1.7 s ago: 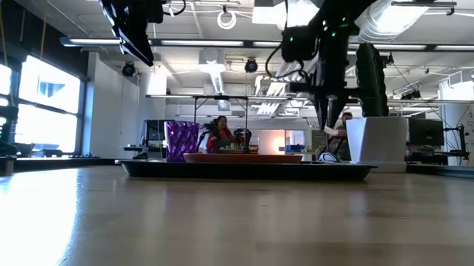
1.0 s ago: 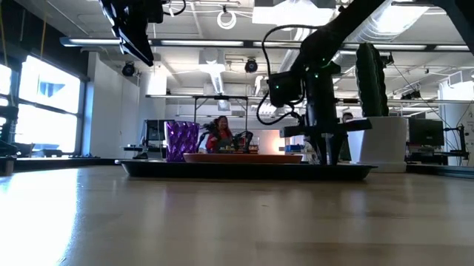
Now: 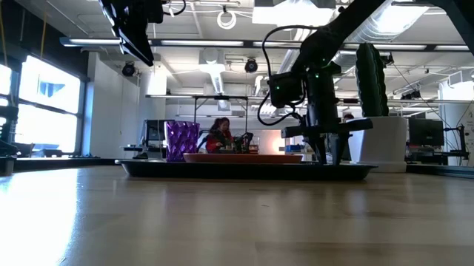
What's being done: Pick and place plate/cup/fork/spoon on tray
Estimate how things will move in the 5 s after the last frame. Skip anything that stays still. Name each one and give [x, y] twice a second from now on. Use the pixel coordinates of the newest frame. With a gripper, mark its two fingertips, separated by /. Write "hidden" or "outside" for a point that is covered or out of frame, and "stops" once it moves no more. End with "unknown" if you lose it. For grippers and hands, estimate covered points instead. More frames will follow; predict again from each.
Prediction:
spoon with wooden handle: hidden hidden hidden hidden hidden hidden hidden hidden [7, 205] [15, 199] [67, 167]
robot's left gripper: [152, 65]/[153, 61] [150, 66]/[150, 62] [120, 61]/[115, 54] [90, 34]/[68, 12] [83, 7]/outside [41, 56]/outside [32, 121]/outside outside [17, 195]/outside outside [66, 165]/[56, 166]
robot's right gripper: [324, 172]/[333, 171] [310, 148]/[318, 148] [287, 96]/[295, 97] [276, 49]/[283, 51] [274, 22]/[281, 25] stops

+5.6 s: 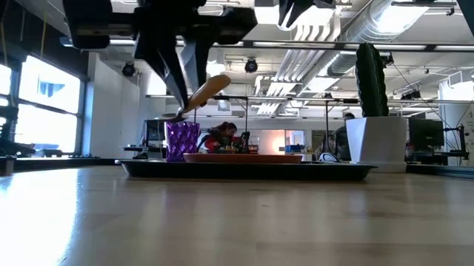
spoon with wooden handle: [194, 100] [226, 88] [212, 150] [206, 177] [209, 188] [214, 188] [209, 188] [205, 187] stops
robot's left gripper: [198, 105]/[191, 106] [231, 96]/[224, 99] [219, 152]/[212, 154] [212, 176]/[204, 178] [218, 189]/[205, 192] [224, 187]/[199, 192] [208, 169]/[180, 175] [183, 158]/[158, 162] [172, 92]/[155, 91] [131, 56]/[122, 52] [101, 40]/[97, 37]
robot's right gripper: [280, 25]/[286, 27] [280, 25]/[286, 27] [280, 25]/[287, 28] [281, 26]/[288, 28] [282, 26]/[289, 28] [283, 27]/[289, 29] [283, 27]/[290, 29] [282, 26]/[288, 29] [275, 17]/[287, 25] [273, 0]/[287, 11] outside/[277, 10]

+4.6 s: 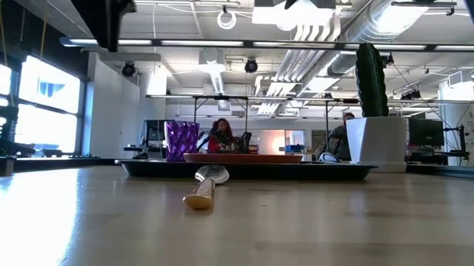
spoon with wooden handle: [205, 187] [205, 187] [205, 187] [205, 187] [205, 187] [205, 187] [210, 187] [216, 187] [219, 172] [222, 144] [226, 117]
robot's left gripper: [117, 52]/[109, 49] [103, 37]/[101, 33] [101, 27]/[100, 22] [101, 24]/[98, 18] [101, 23]/[98, 19] [101, 23]/[98, 19] [102, 24]/[98, 19] stops
robot's right gripper: outside/[285, 8] [254, 6]/[273, 18] [231, 47]/[257, 57] [212, 100]/[245, 107] [185, 154]/[222, 159] [186, 188]/[222, 190] [208, 194]/[214, 194] [209, 190]/[213, 190] [206, 185]/[209, 185] [200, 157]/[203, 157] [222, 119]/[224, 119]

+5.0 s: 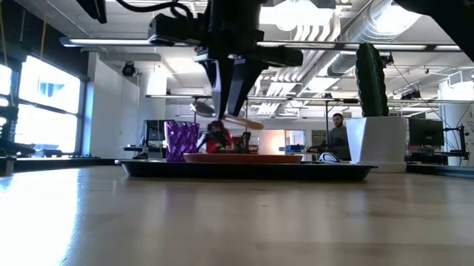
spoon with wooden handle: [226, 117] [248, 112] [269, 108] [294, 114] [314, 138] [319, 158] hidden hidden hidden hidden hidden
robot's left gripper: [105, 23]/[98, 19] [108, 23]/[101, 20] [116, 30]/[112, 29] [120, 39]/[119, 39] [121, 44]/[122, 45] [123, 44]/[124, 45] stops
robot's right gripper: [222, 119]/[224, 119] [246, 92]/[248, 92] [251, 94]/[252, 94] [304, 113]/[305, 112] [308, 145]/[310, 145] [311, 160]/[313, 160] [311, 169]/[314, 169] [311, 171]/[314, 171] stops

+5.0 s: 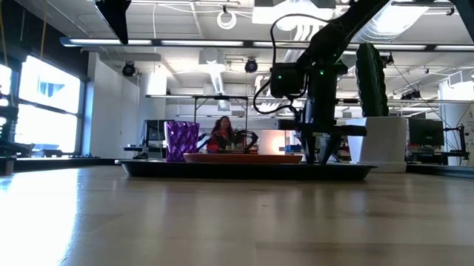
robot's left gripper: [126, 44]/[127, 44] [126, 44]/[127, 44] [125, 45]/[126, 44] [122, 18]/[123, 13] [118, 11]/[118, 3] [114, 28]/[113, 18] [120, 38]/[116, 28] [120, 56]/[115, 47] [121, 65]/[116, 56] stops
robot's right gripper: [309, 171]/[317, 171] [312, 171]/[320, 172] [309, 159]/[317, 159] [291, 115]/[298, 115] [257, 54]/[264, 56] [249, 31]/[255, 35] [247, 29]/[254, 34] [261, 12]/[266, 17] outside [295, 18]/[300, 23] [333, 38]/[337, 43]

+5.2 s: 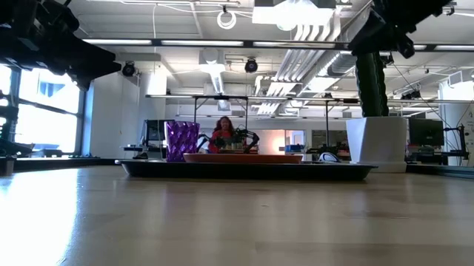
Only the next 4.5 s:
robot's right gripper: [347, 48]/[350, 53] [354, 59]/[355, 65] [355, 74]/[355, 81] [360, 85]/[360, 91] stops

